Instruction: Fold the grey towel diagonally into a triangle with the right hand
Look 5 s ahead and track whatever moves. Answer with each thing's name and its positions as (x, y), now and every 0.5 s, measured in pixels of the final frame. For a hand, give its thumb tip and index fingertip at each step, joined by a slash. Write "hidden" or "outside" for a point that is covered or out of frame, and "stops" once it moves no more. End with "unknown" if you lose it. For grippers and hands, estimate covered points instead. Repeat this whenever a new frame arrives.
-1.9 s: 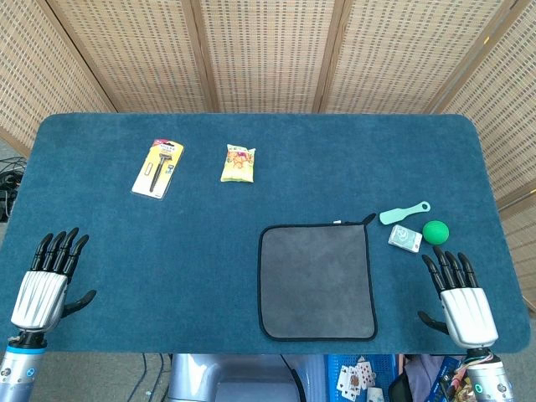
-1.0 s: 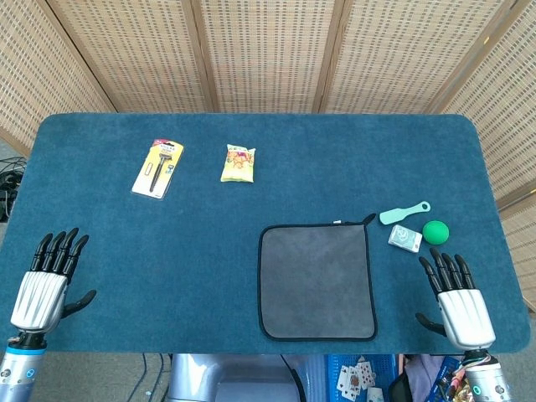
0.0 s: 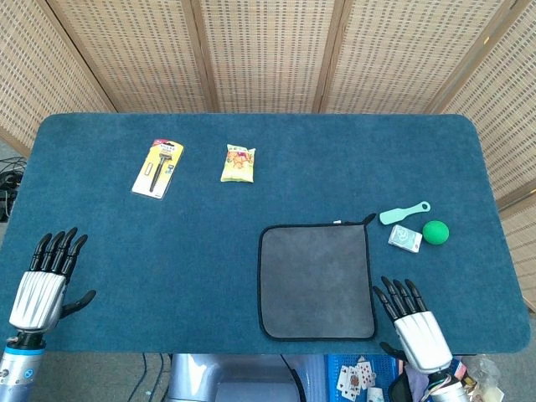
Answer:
right robot hand: (381, 343)/(374, 287) (360, 351)/(350, 296) (357, 349)/(348, 295) (358, 344)/(350, 292) (360, 339)/(354, 289) (363, 338)/(357, 288) (363, 335)/(357, 289) (365, 327)/(358, 294) (367, 322)/(362, 302) (367, 320)/(366, 310) (363, 313)/(363, 305)

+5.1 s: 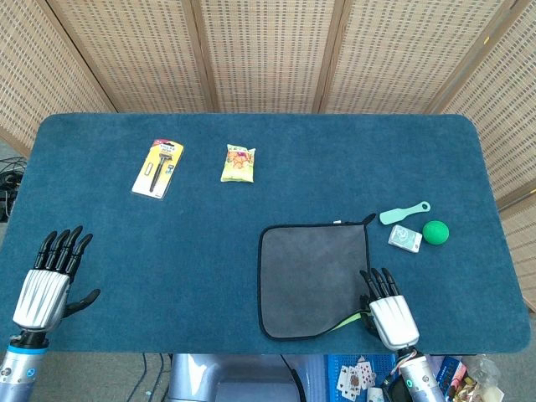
grey and green towel: (314, 279) (312, 276) (309, 271) (307, 266) (307, 265) (305, 264) (303, 264) (302, 264) stops
left robot hand: (99, 291)/(91, 235) (98, 291)/(90, 235) (99, 291)/(91, 235) (98, 290)/(90, 234) (96, 288)/(88, 232) (96, 287)/(87, 231) (95, 285)/(85, 229) stops
right robot hand: (363, 312)/(363, 303) (352, 294)/(352, 286) (341, 274)/(340, 265) (333, 257)/(332, 249) (322, 250)/(320, 241) (307, 248)/(305, 240) (294, 245)/(293, 236) (285, 246)/(284, 238) (278, 245)/(277, 237) (274, 242)/(272, 234) (274, 237)/(272, 229)

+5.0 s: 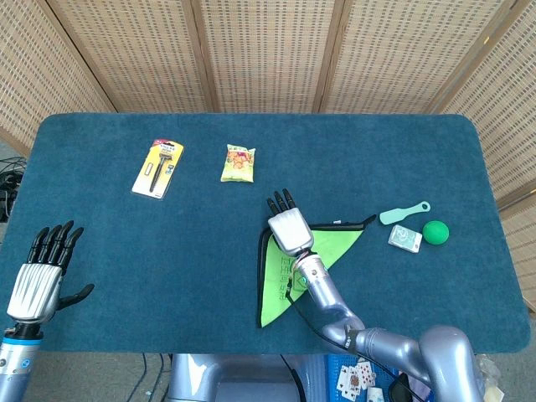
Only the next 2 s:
right robot hand: (274, 237)/(272, 229) (275, 239)/(273, 230) (279, 241)/(269, 214) (311, 253)/(303, 220) (370, 292)/(366, 249)

